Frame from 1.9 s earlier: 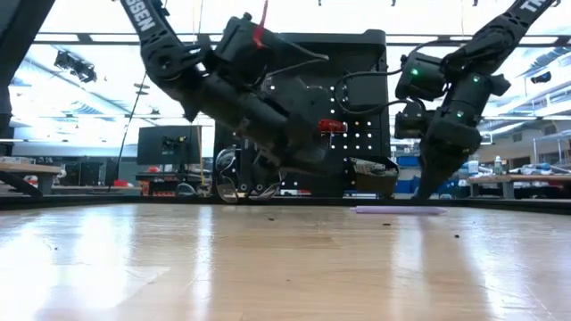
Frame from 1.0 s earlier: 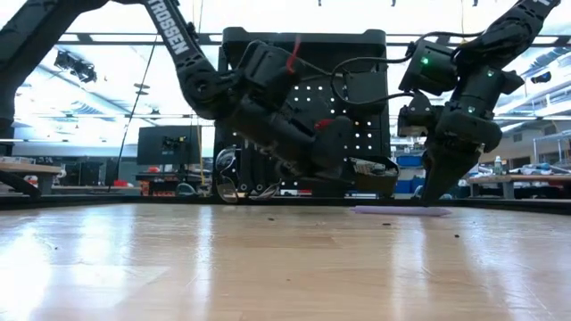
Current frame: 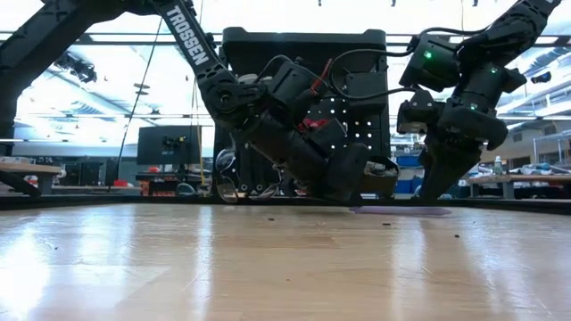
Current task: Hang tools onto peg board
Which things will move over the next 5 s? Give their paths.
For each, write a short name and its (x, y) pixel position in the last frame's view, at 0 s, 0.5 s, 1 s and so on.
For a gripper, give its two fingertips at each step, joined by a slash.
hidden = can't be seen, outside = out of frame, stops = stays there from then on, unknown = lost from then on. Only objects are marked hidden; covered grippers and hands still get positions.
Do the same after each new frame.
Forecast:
light purple pen: (400, 210) (398, 210) (396, 210) (393, 209) (392, 208) (395, 208) (396, 207) (402, 202) (398, 147) (393, 78) (385, 52)
robot's left gripper: (353, 208)/(360, 207) (350, 211)/(357, 211) (350, 216)/(357, 216) (352, 216)/(357, 218) (356, 219)/(356, 219) (351, 219)/(351, 219) (352, 219)/(352, 219) (351, 213)/(352, 213) (352, 136)/(356, 134) (349, 85)/(353, 79) (358, 53)/(369, 29)
robot's right gripper: (427, 202)/(423, 204) (425, 193)/(422, 195) (426, 194)/(423, 195) (417, 190)/(415, 191) (422, 190)/(420, 191) (430, 186)/(424, 185) (418, 215)/(411, 212) (419, 216)/(417, 215) (419, 162)/(418, 163) (395, 90)/(394, 93) (382, 68)/(381, 71)

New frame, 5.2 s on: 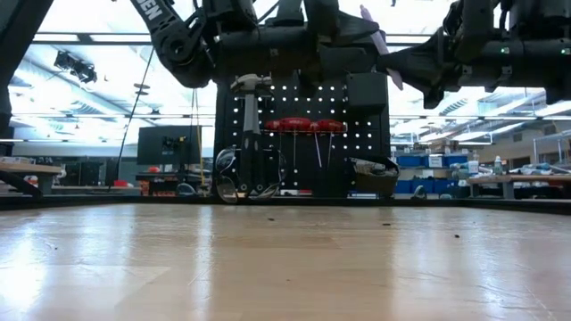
light purple pen: (381, 47) (372, 52) (371, 62) (370, 73) (369, 83) (371, 78) (377, 63) (385, 42) (382, 29) (368, 54) (369, 67)
robot's left gripper: (366, 51)/(377, 27) (379, 44)/(385, 35) (382, 63)/(383, 61) (377, 85)/(378, 83) (392, 72)/(394, 70) (395, 64)/(396, 63) (393, 65)/(398, 60) (364, 92)/(381, 83) (370, 93)/(385, 82) (361, 104)/(376, 94) (360, 109)/(375, 99)
robot's right gripper: (379, 63)/(378, 66) (369, 67)/(369, 71) (371, 87)/(370, 95) (388, 54)/(385, 67) (361, 48)/(361, 58) (360, 45)/(359, 48) (360, 46)/(359, 48) (378, 31)/(379, 32) outside (359, 41)/(361, 41) (363, 47)/(371, 48)

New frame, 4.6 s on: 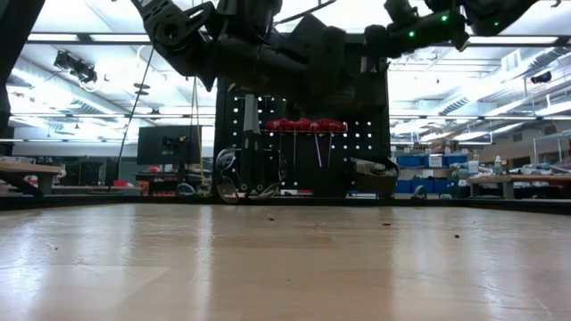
light purple pen: (365, 61) (371, 69) (373, 72) (373, 72) (373, 72) (373, 72) (373, 72) (373, 72) (373, 72) (373, 72) hidden
black pen: hidden hidden hidden hidden hidden (569, 221) (555, 221) (547, 220) stops
robot's left gripper: (360, 106)/(375, 97) (361, 109)/(375, 99) (361, 109)/(375, 100) (359, 101)/(374, 94) (359, 102)/(374, 95) (358, 108)/(372, 102) (368, 104)/(379, 96) (377, 111)/(386, 106) (432, 155)/(445, 154) (473, 187)/(481, 187) (483, 177)/(483, 177)
robot's right gripper: (356, 53)/(359, 53) (370, 38)/(379, 39) (428, 100)/(436, 106) outside outside outside (543, 194)/(543, 194) outside outside outside outside

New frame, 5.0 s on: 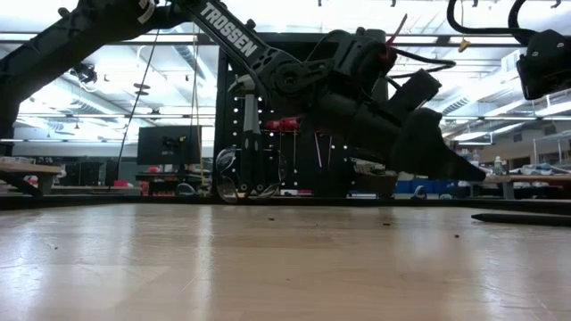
black pen: (547, 220) (547, 220) (544, 209) (558, 217) (563, 221) (553, 220) (507, 217) (479, 216) stops
robot's left gripper: (483, 177)/(483, 177) (489, 200)/(489, 200) (479, 218)/(479, 218) (475, 220)/(475, 220) (444, 173)/(445, 174) (430, 170)/(431, 170) (397, 124)/(397, 124) (378, 154)/(383, 156) (384, 157)/(392, 159) (422, 190)/(429, 190) (432, 218)/(432, 218)
robot's right gripper: outside outside outside outside outside outside (553, 229)/(551, 229) (484, 198)/(484, 198) (508, 198)/(506, 199) (536, 195)/(532, 195) (544, 181)/(540, 183)

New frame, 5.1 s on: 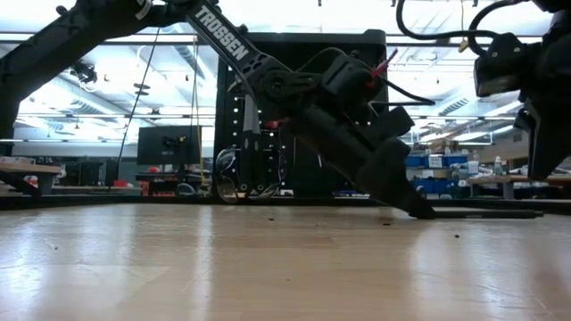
black pen: (476, 214) (476, 215) (476, 215) (480, 215) (488, 216) (490, 218) (490, 218) (490, 218) (490, 218) (484, 208) (484, 203)
robot's left gripper: (427, 222)/(428, 222) (422, 228)/(422, 229) (422, 230)/(422, 230) (424, 228)/(424, 228) (429, 192)/(432, 192) (434, 180)/(443, 186) (433, 205)/(433, 205) (429, 217)/(429, 217) (419, 198)/(419, 198) (421, 216)/(421, 216) (422, 216)/(422, 216)
robot's right gripper: (542, 177)/(538, 179) (523, 202)/(521, 200) (511, 220)/(507, 218) (523, 235)/(521, 235) (522, 216)/(521, 216) (529, 207)/(527, 208) (523, 205)/(521, 207) (519, 203)/(517, 205) (514, 202)/(512, 204) (519, 203)/(516, 205) (537, 229)/(534, 230)

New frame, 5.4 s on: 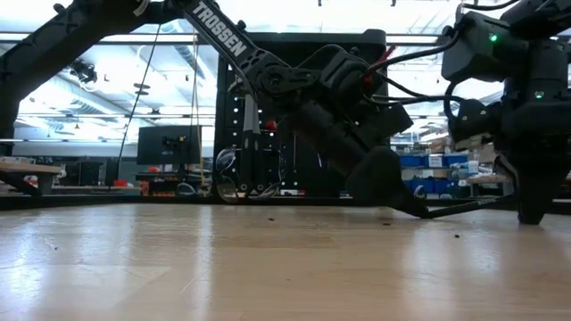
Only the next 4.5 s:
black pen: (485, 203) (484, 193) (483, 184) (481, 175) (476, 174) (470, 173) (468, 171) (471, 175) (441, 141) (437, 128)
robot's left gripper: (425, 213)/(425, 214) (445, 175)/(452, 186) (456, 169)/(461, 179) (456, 169)/(462, 178) (451, 180)/(452, 181) (456, 175)/(456, 175) (456, 173)/(456, 174) (440, 146)/(448, 144) (441, 147)/(454, 146) (445, 145)/(446, 145)
robot's right gripper: (538, 226)/(537, 227) (551, 214)/(550, 216) (524, 204)/(524, 206) (503, 196)/(503, 198) (498, 193)/(497, 196) (499, 189)/(498, 196) (503, 190)/(503, 191) (508, 203)/(508, 203) (481, 157)/(481, 159) (472, 144)/(470, 149)

